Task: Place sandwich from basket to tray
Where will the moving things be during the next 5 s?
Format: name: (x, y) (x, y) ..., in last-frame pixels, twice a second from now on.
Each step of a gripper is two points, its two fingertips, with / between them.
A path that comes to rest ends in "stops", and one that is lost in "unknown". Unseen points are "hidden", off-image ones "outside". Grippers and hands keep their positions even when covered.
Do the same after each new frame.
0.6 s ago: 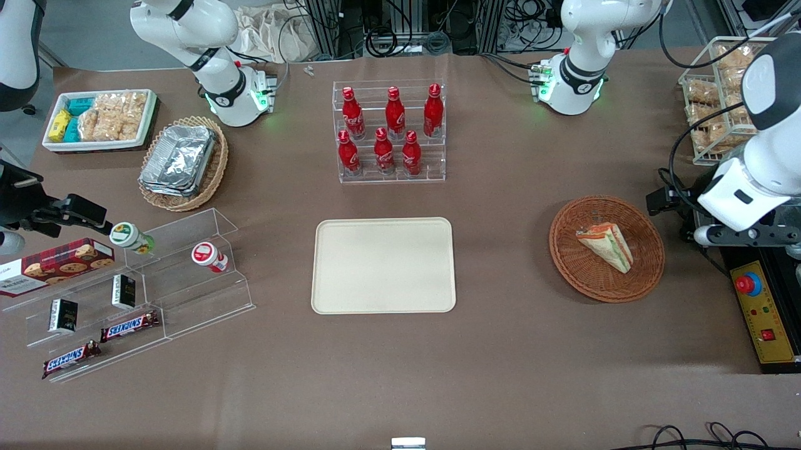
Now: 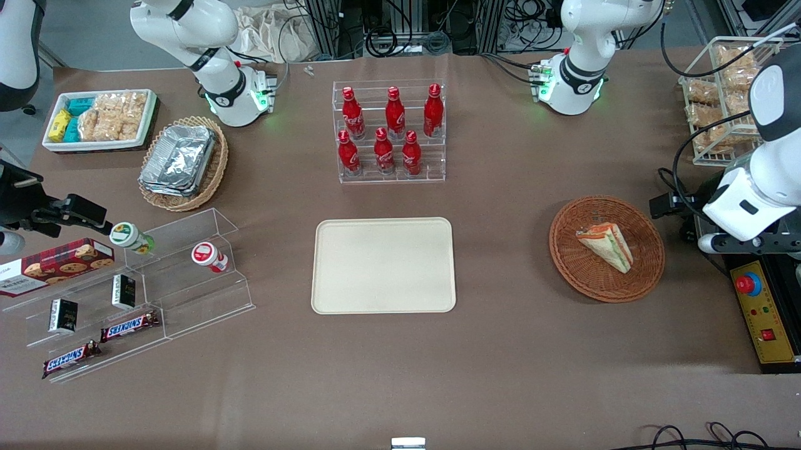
wrapped triangular sandwich: (607, 245) (607, 245) (607, 245) (607, 245) (607, 245) (614, 246) (639, 244) (633, 236) (559, 248) (485, 260) (438, 267)
gripper: (653, 215)/(701, 214) (627, 230)/(665, 216) (609, 232)/(637, 212) (605, 237)/(631, 218) (598, 242)/(623, 223) (605, 245)/(615, 236) (636, 239)/(642, 234) (634, 221)/(642, 216) (516, 237)/(525, 235) (448, 257)/(455, 257) (434, 255)/(441, 256)

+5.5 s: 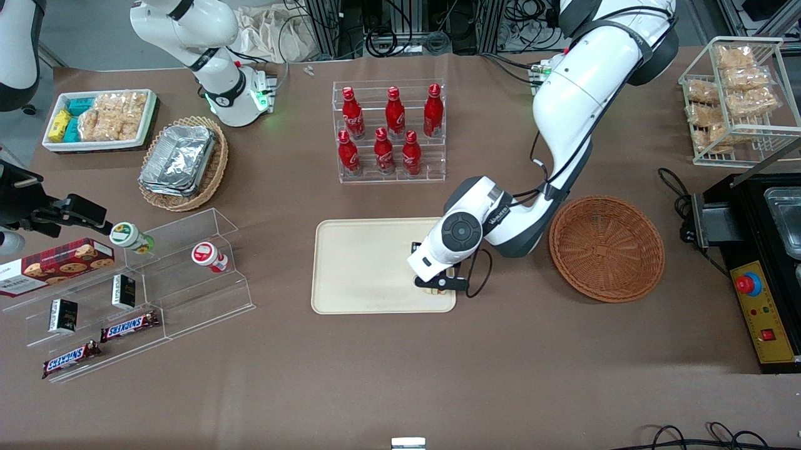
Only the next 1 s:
gripper: (425, 255)/(449, 257) (451, 278)/(488, 276) (569, 271)/(613, 266)

